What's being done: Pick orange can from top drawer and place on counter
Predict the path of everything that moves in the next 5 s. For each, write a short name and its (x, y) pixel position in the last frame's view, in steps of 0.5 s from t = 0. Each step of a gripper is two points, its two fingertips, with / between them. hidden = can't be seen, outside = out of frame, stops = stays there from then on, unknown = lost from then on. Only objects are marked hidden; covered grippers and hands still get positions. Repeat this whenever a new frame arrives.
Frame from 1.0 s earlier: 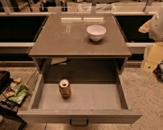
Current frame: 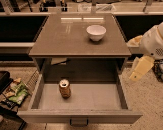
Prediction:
orange can: (65, 89) (65, 89) (65, 89) (65, 89) (65, 89) (65, 89) (65, 89) (64, 87) (63, 85) (62, 68) (54, 45)
robot gripper: (130, 82)/(128, 44) (104, 88)/(109, 54) (80, 90)/(90, 59) (69, 91)/(81, 60) (67, 93)/(79, 62) (67, 98)/(77, 68) (65, 100)/(74, 72) (62, 94)/(68, 76) (59, 89)/(62, 80) (56, 72)/(61, 63) (48, 49)/(54, 40)

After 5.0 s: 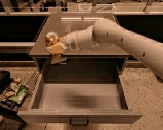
orange can: (54, 45) (46, 29) (47, 27) (52, 34) (53, 37) (52, 38) (50, 39) stops
robot gripper: (48, 49)/(54, 40) (39, 32)/(46, 24) (39, 29)/(46, 22) (46, 37)/(51, 30) (47, 40)/(52, 33) (46, 40)/(51, 33) (43, 43)/(52, 32) (37, 41)/(51, 23) (30, 28)/(45, 5) outside outside

